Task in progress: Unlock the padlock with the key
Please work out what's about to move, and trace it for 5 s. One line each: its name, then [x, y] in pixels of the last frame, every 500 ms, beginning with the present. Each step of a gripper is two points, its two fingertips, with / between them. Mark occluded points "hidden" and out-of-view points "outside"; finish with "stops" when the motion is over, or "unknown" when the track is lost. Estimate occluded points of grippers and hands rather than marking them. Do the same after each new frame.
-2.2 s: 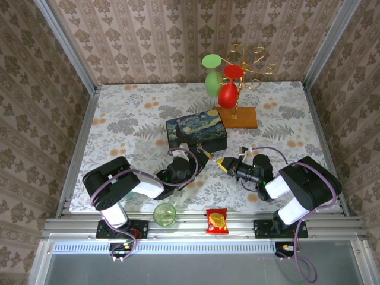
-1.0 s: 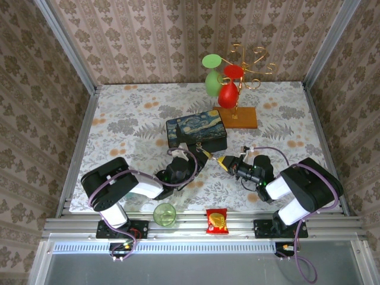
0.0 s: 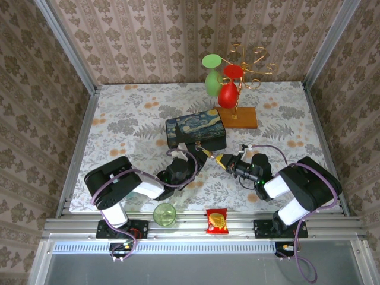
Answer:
Starry Night tin box: [196, 131] [196, 131] [196, 131] [197, 132] [199, 133] [200, 134] [201, 135] [202, 136] [202, 136] [202, 138] [203, 140]
brass padlock: [205, 152] [206, 152] [206, 152] [207, 154] [209, 157] [209, 158] [210, 158] [209, 159] [209, 158] [209, 160] [209, 165]
small silver key: [213, 157] [214, 156] [213, 156] [214, 159] [216, 163] [216, 163] [216, 164] [216, 164] [215, 165] [215, 167] [214, 172]
robot's left gripper: [207, 153]/[208, 152] [208, 153]/[209, 152] [208, 154]/[208, 153] [207, 155]/[208, 154] [210, 158]/[210, 158] [210, 160]/[211, 159] [212, 159]/[213, 159] [211, 159]/[211, 159] [211, 161]/[212, 160] [210, 161]/[211, 160] [209, 169]/[210, 167]
robot's right gripper: [217, 157]/[217, 158] [218, 156]/[218, 156] [214, 155]/[214, 155] [212, 157]/[213, 157] [216, 162]/[216, 162] [216, 163]/[216, 163] [221, 159]/[226, 161] [217, 171]/[224, 168] [214, 167]/[219, 164] [214, 167]/[215, 166] [212, 177]/[213, 177]

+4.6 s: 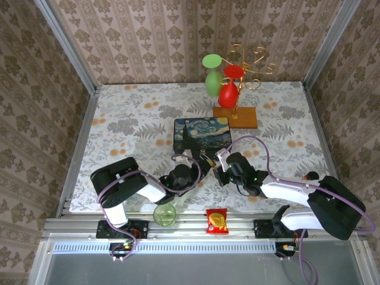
robot's left gripper: [211, 163]/[211, 162] [207, 168]/[210, 166] [203, 167]/[204, 166] [203, 166]/[204, 165] [201, 165]/[203, 164] [200, 166]/[202, 165] [188, 156]/[192, 155] [169, 157]/[174, 155] [179, 133]/[188, 134] [194, 139]/[199, 142] [193, 141]/[198, 143]
robot's right gripper: [214, 170]/[215, 169] [212, 177]/[212, 177] [211, 177]/[211, 177] [210, 178]/[211, 178] [212, 175]/[216, 175] [213, 168]/[219, 168] [204, 160]/[209, 158] [204, 162]/[205, 162] [206, 163]/[206, 163] [208, 163]/[208, 163] [208, 160]/[208, 160]

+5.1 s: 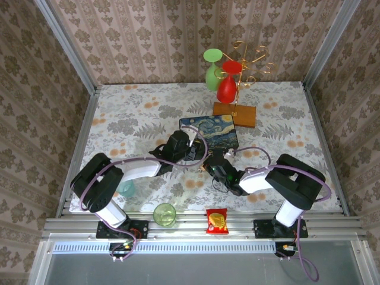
Starry Night tin box: [209, 136] [208, 135] [207, 135] [203, 135] [200, 136] stops
brass padlock: [205, 163] [216, 157] [227, 154] [232, 161] [236, 168] [238, 175] stops
robot's left gripper: [193, 141]/[198, 143] [191, 143]/[195, 146] [189, 143]/[194, 146] [175, 139]/[183, 142] [166, 132]/[177, 135] [162, 140]/[173, 143] [160, 146]/[171, 149] [159, 149]/[169, 152] [153, 150]/[170, 153] [112, 137]/[134, 133] [106, 143]/[127, 140]
robot's right gripper: [207, 160]/[208, 160] [217, 154]/[218, 155] [229, 152]/[230, 152] [245, 158]/[245, 158] [238, 168]/[238, 168] [238, 169]/[238, 169] [251, 170]/[252, 170] [239, 172]/[240, 172] [236, 173]/[240, 173] [238, 138]/[261, 138] [265, 136]/[285, 140]

